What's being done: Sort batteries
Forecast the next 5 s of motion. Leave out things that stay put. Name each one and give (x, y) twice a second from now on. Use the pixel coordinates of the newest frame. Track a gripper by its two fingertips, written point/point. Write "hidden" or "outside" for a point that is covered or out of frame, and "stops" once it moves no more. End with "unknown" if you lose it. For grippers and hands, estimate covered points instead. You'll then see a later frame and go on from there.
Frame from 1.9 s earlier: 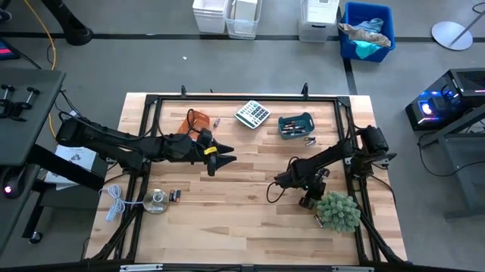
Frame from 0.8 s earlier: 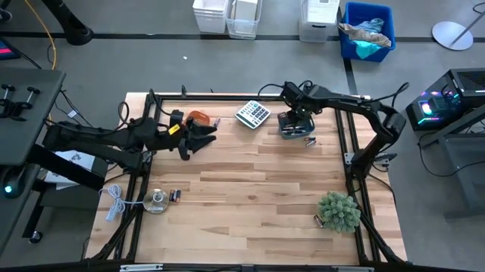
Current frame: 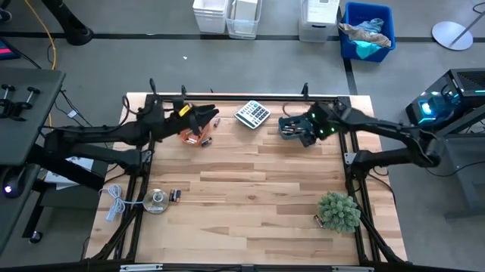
robot's left gripper: (215, 106)/(218, 110) (226, 106)/(227, 110) (226, 108)/(227, 112) (227, 108)/(227, 112) (227, 109)/(227, 113) (221, 107)/(214, 112) (198, 92)/(185, 100) (199, 96)/(185, 104) (199, 96)/(185, 103) (207, 100)/(195, 107) (224, 133)/(228, 142)
robot's right gripper: (304, 139)/(312, 135) (312, 142)/(321, 143) (311, 141)/(319, 144) (310, 148)/(318, 151) (311, 151)/(318, 154) (298, 152)/(300, 153) (232, 143)/(233, 143) (194, 131)/(195, 130) (194, 123)/(201, 121) (239, 97)/(245, 90) (278, 115)/(286, 111)

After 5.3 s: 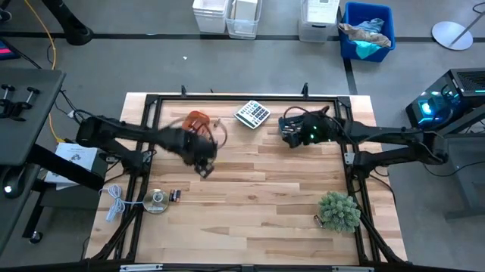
black and copper battery: (172, 196) (172, 196) (172, 196) (172, 196) (172, 196) (172, 196) hidden hidden hidden (294, 124) (294, 124)
robot's left gripper: (194, 159)/(201, 166) (177, 186)/(186, 191) (178, 193)/(188, 197) (176, 195)/(186, 198) (184, 200)/(193, 204) (191, 203)/(192, 204) (222, 153)/(223, 154) (267, 124)/(267, 125) (294, 114)/(297, 117) (269, 118)/(273, 126) (205, 165)/(211, 173)
robot's right gripper: (283, 138)/(289, 136) (279, 135)/(285, 134) (279, 135)/(285, 133) (279, 135)/(285, 133) (279, 136)/(285, 133) (281, 137)/(287, 135) (282, 127)/(286, 125) (288, 107)/(290, 107) (289, 104)/(291, 104) (290, 102)/(292, 101) (287, 108)/(290, 106)

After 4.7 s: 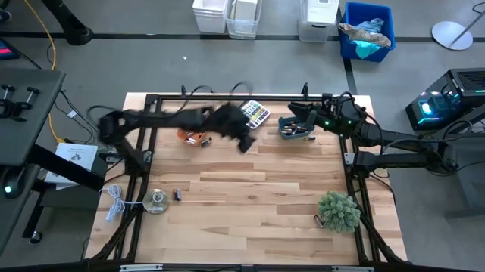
silver and purple battery: (179, 195) hidden hidden hidden hidden hidden hidden hidden (238, 178) (255, 173) (271, 168)
robot's left gripper: (251, 131)/(256, 139) (182, 184)/(186, 193) (175, 191)/(175, 192) (171, 191)/(171, 191) (170, 193)/(170, 193) (176, 196)/(176, 196) (183, 182)/(183, 182) (204, 185)/(211, 187) (213, 186)/(224, 185) (212, 182)/(219, 183) (213, 174)/(218, 178)
robot's right gripper: (289, 105)/(291, 103) (287, 108)/(290, 106) (287, 108)/(290, 107) (287, 109)/(290, 107) (287, 110)/(290, 108) (287, 110)/(290, 109) (287, 111)/(290, 109) (286, 122)/(290, 120) stops

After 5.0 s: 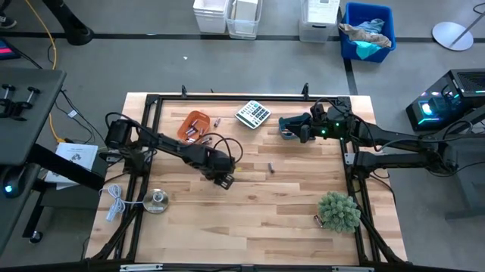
silver and purple battery: (271, 168) (286, 162) (301, 158) (313, 154) (324, 151) (334, 148) hidden (338, 147) stops
robot's left gripper: (213, 174)/(218, 178) (226, 161)/(227, 162) (268, 129)/(269, 130) (292, 116)/(295, 122) (247, 117)/(252, 126) (209, 119)/(217, 125) (196, 95)/(203, 100) (207, 94)/(213, 99) stops
robot's right gripper: (285, 126)/(290, 123) (285, 122)/(288, 120) (307, 88)/(303, 85) (306, 86)/(304, 84) (303, 91)/(301, 87) (290, 103)/(293, 104) (294, 167)/(301, 164) (305, 144)/(315, 140) (305, 141)/(313, 135) (307, 144)/(311, 135) (310, 148)/(312, 142)

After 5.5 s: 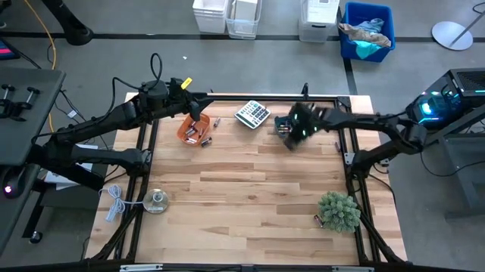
silver and purple battery: (318, 221) (318, 221) (318, 221) (318, 221) (318, 221) (318, 219) (317, 216) hidden hidden (193, 131) (194, 132)
robot's left gripper: (207, 94)/(212, 99) (207, 94)/(212, 99) (207, 94)/(212, 99) (207, 95)/(213, 100) (207, 95)/(213, 100) (207, 95)/(213, 100) (207, 95)/(213, 100) (207, 95)/(213, 100) (207, 94)/(205, 101) (191, 84)/(189, 90) (189, 81)/(188, 87)
robot's right gripper: (289, 144)/(290, 143) (290, 125)/(294, 123) (282, 174)/(285, 169) (314, 226)/(318, 219) (314, 220)/(319, 214) (316, 222)/(319, 216) (309, 211)/(309, 210) (245, 154)/(246, 152) (197, 121)/(198, 120) (203, 122)/(205, 121) (198, 113)/(204, 111)

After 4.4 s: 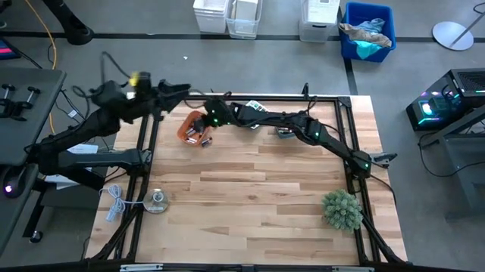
silver and purple battery: hidden hidden (338, 147) (338, 147) (338, 147) (337, 148) (332, 154) (328, 159) (327, 161) hidden hidden
robot's left gripper: (192, 85)/(191, 91) (190, 81)/(188, 87) (191, 85)/(190, 92) (206, 87)/(206, 94) (212, 87)/(213, 93) (212, 87)/(212, 93) (212, 87)/(212, 93) (212, 87)/(212, 93) (212, 87)/(213, 93) (212, 87)/(212, 92) (206, 76)/(204, 82)
robot's right gripper: (195, 118)/(197, 117) (197, 116)/(202, 113) (238, 97)/(244, 91) (309, 131)/(317, 128) (333, 146)/(341, 143) (331, 150)/(338, 146) (323, 156)/(329, 153) (321, 164)/(328, 161) (322, 168)/(328, 164) (309, 165)/(309, 164) (240, 145)/(241, 144)

